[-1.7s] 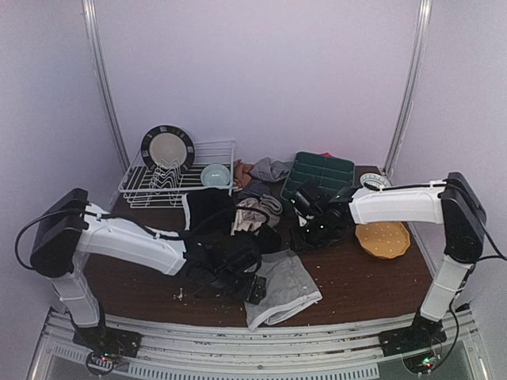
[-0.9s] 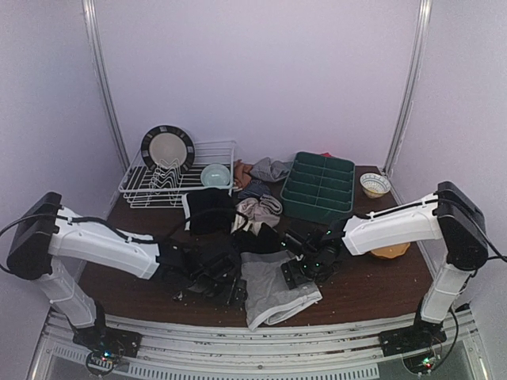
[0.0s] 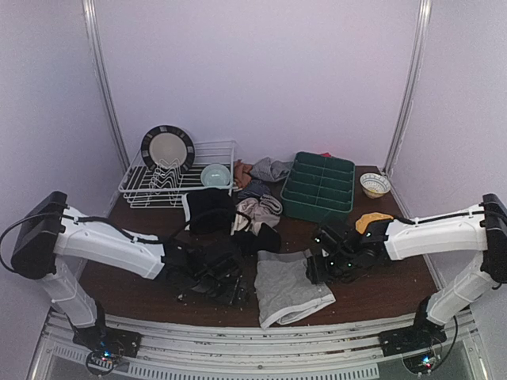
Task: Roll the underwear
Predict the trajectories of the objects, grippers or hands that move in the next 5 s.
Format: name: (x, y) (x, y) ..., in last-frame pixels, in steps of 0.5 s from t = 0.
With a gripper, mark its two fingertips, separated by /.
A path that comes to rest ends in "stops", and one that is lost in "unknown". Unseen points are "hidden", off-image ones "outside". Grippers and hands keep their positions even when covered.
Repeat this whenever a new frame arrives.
gray underwear with white trim: (291, 288) (291, 288) (291, 289) (291, 290) (287, 290) (280, 292) (276, 291) stops
left gripper: (238, 306)/(248, 297) (248, 303)/(256, 294) (251, 302)/(258, 294) (252, 304)/(259, 295) (254, 307)/(261, 298) (254, 308)/(261, 300) (253, 309)/(259, 301) (243, 307)/(250, 298) (233, 306)/(240, 296) (248, 286)/(255, 277) (253, 280)/(261, 273)
right gripper: (307, 275)/(313, 284) (304, 276)/(310, 281) (311, 277)/(314, 280) (309, 274)/(313, 278) (296, 269)/(300, 273) (270, 270)/(274, 274) (259, 279)/(263, 284) (264, 274)/(268, 279) (271, 268)/(275, 274) (277, 295)/(282, 301) (274, 301)/(279, 307)

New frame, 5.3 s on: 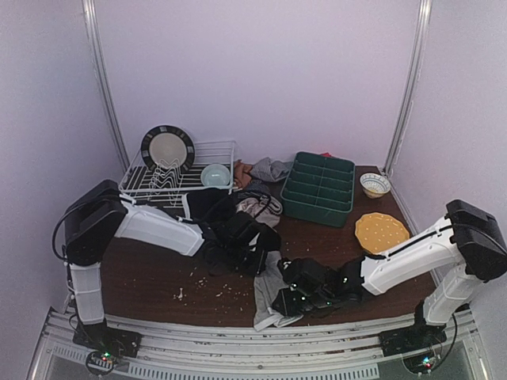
gray underwear with white trim: (274, 291) (270, 293) (268, 294) (290, 284) (294, 286) (296, 285) (289, 282) (288, 284) (290, 285) (293, 286) (294, 287)
left gripper: (257, 275)/(265, 269) (247, 275)/(256, 267) (217, 276)/(228, 264) (224, 268)/(232, 257) (278, 251)/(288, 240) (279, 263)/(288, 257) (256, 281)/(265, 275) (255, 295)/(263, 288) (261, 297)/(268, 291) (260, 307)/(268, 297) (232, 306)/(242, 292)
right gripper: (272, 306)/(277, 312) (263, 315)/(270, 324) (268, 321)/(276, 331) (302, 306)/(310, 318) (305, 315)/(314, 326) (309, 314)/(316, 324) (315, 290)/(321, 301) (320, 273)/(326, 289) (321, 276)/(325, 287) (321, 262)/(326, 273) (291, 282)/(304, 295)

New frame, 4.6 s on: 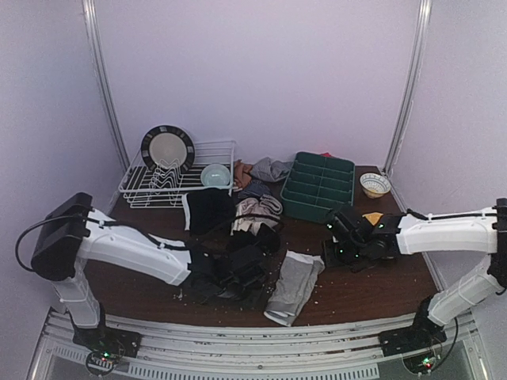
gray underwear with white trim: (294, 287) (294, 287) (294, 287) (299, 288) (306, 290) (312, 292) stops
left gripper: (258, 311)/(267, 300) (221, 303)/(232, 288) (203, 304)/(214, 287) (216, 308)/(222, 284) (241, 312)/(239, 277) (268, 315)/(262, 272) (292, 315)/(300, 279) (292, 324)/(302, 294) (299, 321)/(304, 298) (302, 317)/(305, 301) (301, 315)/(303, 306)
right gripper: (322, 256)/(326, 267) (279, 292)/(295, 306) (266, 310)/(289, 325) (275, 314)/(295, 325) (289, 314)/(300, 322) (300, 314)/(305, 319) (301, 314)/(306, 319) (302, 315)/(307, 319) (304, 316)/(309, 320) (306, 311)/(310, 316) (309, 303)/(313, 308)

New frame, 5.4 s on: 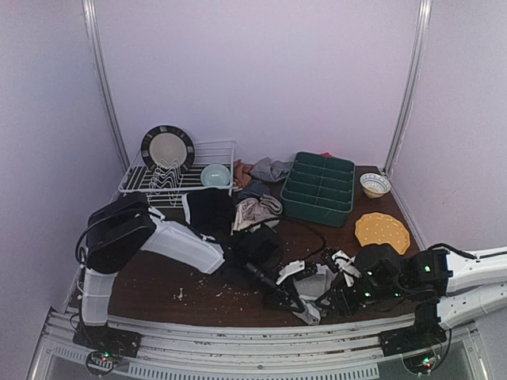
gray underwear with white trim: (312, 291) (307, 286) (303, 273) (300, 268) (299, 266) (296, 265) (296, 264) (296, 266) (294, 276) (288, 298) (288, 297)
left gripper: (302, 312)/(304, 307) (292, 302)/(296, 299) (301, 285)/(304, 281) (296, 280)/(299, 277) (296, 277)/(299, 273) (285, 280)/(289, 277) (284, 279)/(288, 275) (285, 278)/(289, 274) (280, 286)/(285, 282) (274, 302)/(279, 298) (273, 302)/(278, 298)
right gripper: (315, 302)/(320, 307) (316, 296)/(322, 302) (304, 296)/(312, 304) (302, 285)/(309, 293) (303, 281)/(309, 288) (301, 279)/(307, 285) (300, 279)/(306, 285) (301, 285)/(307, 291) (297, 299)/(309, 309) (282, 308)/(307, 326) (281, 312)/(307, 329)

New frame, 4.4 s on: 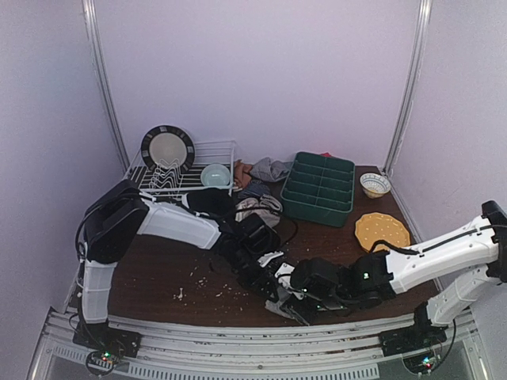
gray underwear with white trim: (288, 298) (288, 297) (287, 297) (288, 296) (292, 297) (297, 299) (305, 302) (311, 303) (315, 304) (317, 305) (314, 309)
left gripper: (274, 302)/(279, 298) (273, 302)/(278, 298) (272, 301)/(278, 297) (272, 301)/(277, 297) (273, 301)/(279, 296) (272, 300)/(278, 295) (271, 303)/(281, 290) (287, 320)/(304, 293) (296, 322)/(313, 296) (302, 319)/(317, 300) (297, 322)/(307, 311)
right gripper: (282, 307)/(307, 325) (281, 311)/(307, 328) (280, 315)/(306, 331) (280, 318)/(307, 333) (287, 317)/(312, 335) (295, 316)/(315, 333) (301, 315)/(310, 320) (306, 316)/(312, 320) (310, 315)/(315, 319) (312, 313)/(318, 318) (320, 303)/(326, 308)

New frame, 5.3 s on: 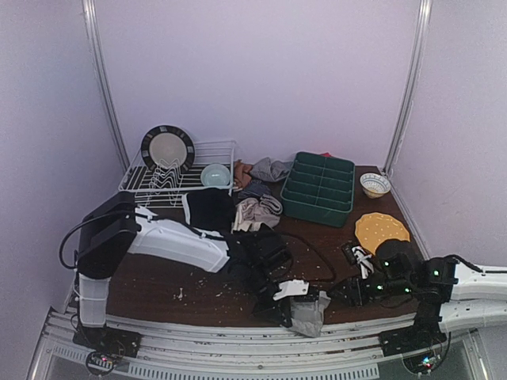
gray underwear with white trim: (308, 313) (302, 305) (302, 303) (303, 303) (305, 303) (312, 300) (312, 305) stops
left gripper: (288, 327)/(293, 321) (282, 314)/(287, 310) (285, 312)/(290, 308) (284, 309)/(289, 305) (275, 307)/(282, 302) (262, 312)/(275, 302) (292, 316)/(309, 297) (299, 313)/(313, 302) (298, 316)/(307, 309) (296, 316)/(301, 313) (295, 312)/(300, 309)
right gripper: (326, 293)/(333, 298) (318, 305)/(326, 312) (299, 311)/(318, 322) (299, 316)/(326, 332) (304, 313)/(323, 328) (309, 308)/(314, 313) (309, 311)/(314, 315) (312, 312)/(317, 316) (317, 310)/(322, 315) (319, 309)/(326, 315) (312, 313)/(328, 325)

